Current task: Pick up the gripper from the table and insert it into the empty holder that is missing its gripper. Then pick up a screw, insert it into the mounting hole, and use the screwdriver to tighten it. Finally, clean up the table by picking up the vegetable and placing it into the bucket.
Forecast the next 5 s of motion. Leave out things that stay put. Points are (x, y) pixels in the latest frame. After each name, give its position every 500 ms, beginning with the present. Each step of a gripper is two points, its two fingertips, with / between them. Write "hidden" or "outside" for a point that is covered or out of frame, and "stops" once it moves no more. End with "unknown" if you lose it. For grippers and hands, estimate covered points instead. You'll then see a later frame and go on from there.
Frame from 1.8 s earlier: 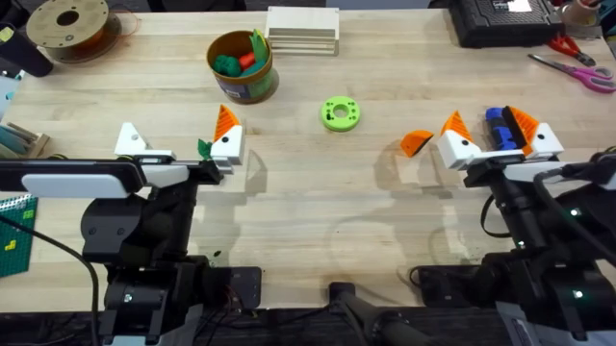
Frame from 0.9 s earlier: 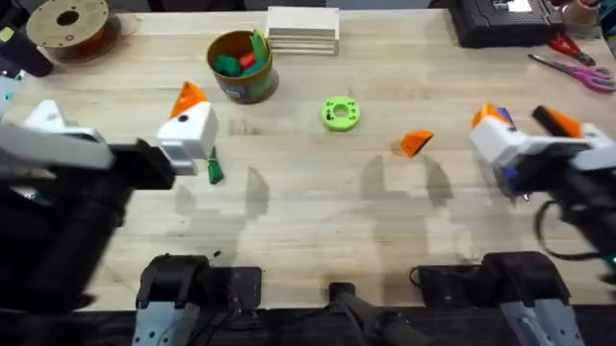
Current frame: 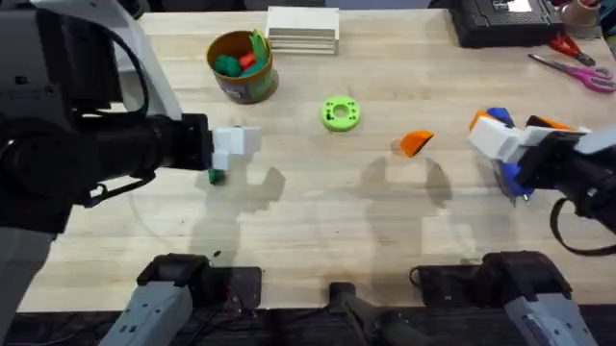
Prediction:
left gripper: (171, 115)/(250, 140) (167, 106)/(245, 132) (173, 59)/(269, 85) (191, 55)/(291, 85) (222, 98)/(311, 138) (237, 119)/(319, 162) (239, 121)/(319, 163) (242, 123)/(321, 166) (246, 126)/(323, 168) stops
right gripper: (479, 111)/(531, 116) (479, 111)/(531, 116) (479, 111)/(531, 116) (479, 111)/(531, 116) (479, 111)/(531, 116) (479, 111)/(531, 116) (479, 111)/(531, 116) (479, 112)/(531, 117) (449, 121)/(492, 112) (427, 131)/(457, 113) (420, 137)/(442, 122)

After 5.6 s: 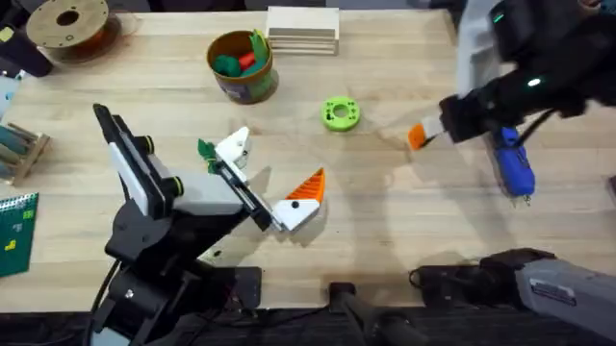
orange gripper fingertip: (421, 137) (399, 98) (341, 112) (289, 134) (272, 138) (265, 139) (259, 137) (254, 138) (249, 140) stops
left gripper: (247, 127)/(323, 168) (247, 127)/(323, 168) (247, 127)/(323, 168) (247, 127)/(323, 168) (247, 127)/(323, 169) (246, 126)/(322, 168) (243, 125)/(320, 165) stops
right gripper: (413, 144)/(423, 133) (400, 101)/(404, 93) (340, 113)/(344, 114) (288, 133)/(293, 139) (273, 135)/(278, 142) (265, 135)/(271, 142) (257, 134)/(263, 141) (249, 135)/(255, 142) (240, 136)/(248, 145) (238, 136)/(246, 145) (241, 130)/(250, 147)

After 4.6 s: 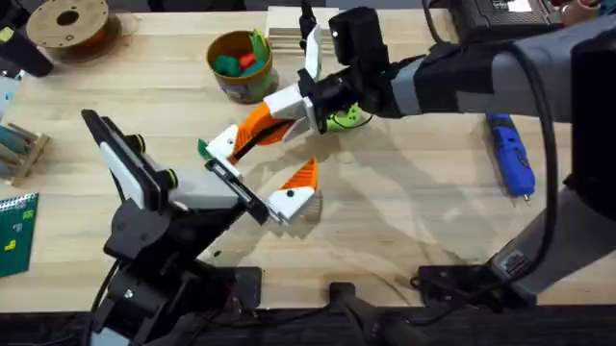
left gripper: (236, 125)/(315, 158) (241, 126)/(319, 161) (275, 124)/(319, 162) (282, 127)/(323, 167) stops
right gripper: (238, 136)/(246, 145) (242, 129)/(251, 147) (242, 125)/(262, 145) (266, 81)/(281, 103) (306, 69)/(325, 81) (317, 111)/(336, 108) (323, 118)/(334, 114) (325, 119)/(332, 117) (326, 120)/(331, 118) (326, 118)/(331, 116) (325, 110)/(330, 108)

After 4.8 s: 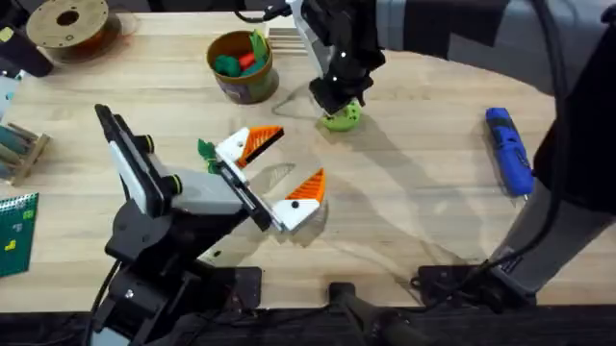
small black screw: (328, 116) (328, 102) (318, 91) (276, 95) (253, 125) (240, 143) stops
right gripper: (325, 116)/(330, 114) (325, 101)/(330, 99) (316, 89)/(321, 87) (274, 94)/(279, 92) (251, 124)/(256, 121) (237, 142)/(243, 139) (238, 144)/(244, 141) (238, 143)/(245, 138) (245, 136)/(250, 124) (251, 129)/(256, 111) (315, 133)/(332, 108)

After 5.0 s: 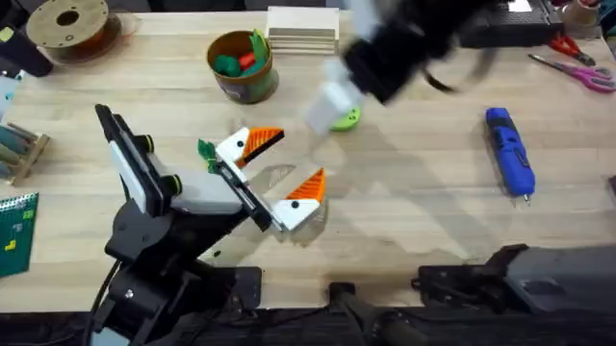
orange gripper fingertip: (258, 143) (274, 155) (280, 160) stops
small black screw: (240, 144) (253, 158) (258, 163) stops
blue electric screwdriver: (510, 154) (510, 154) (510, 154) (510, 154) (510, 154) (510, 154) (509, 154) (521, 141) (564, 100) (537, 62) (404, 47)
left gripper: (283, 131)/(323, 168) (296, 143)/(310, 156) (301, 148)/(304, 151) stops
right gripper: (315, 133)/(332, 108) (370, 166)/(397, 130) (436, 151)/(468, 122) (473, 136)/(511, 119) (484, 137)/(527, 128) (479, 138)/(527, 131) (479, 136)/(519, 132) (500, 120)/(530, 118) (551, 73)/(583, 74) (545, 18)/(572, 25) (408, 3)/(434, 3)

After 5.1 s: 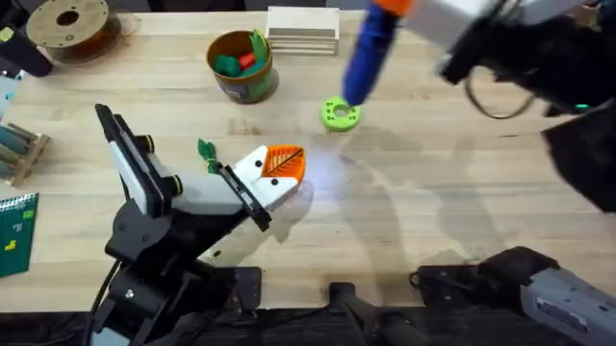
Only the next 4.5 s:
blue electric screwdriver: (373, 44) (310, 57) (269, 67) (262, 69) (258, 72) stops
right gripper: (375, 2)/(400, 0) (296, 15)/(326, 0) (245, 27)/(277, 1) (237, 37)/(266, 4) (231, 44)/(259, 8) (230, 47)/(258, 12) (230, 47)/(258, 13) (230, 48)/(258, 16) (229, 30)/(259, 5) (229, 36)/(259, 10)

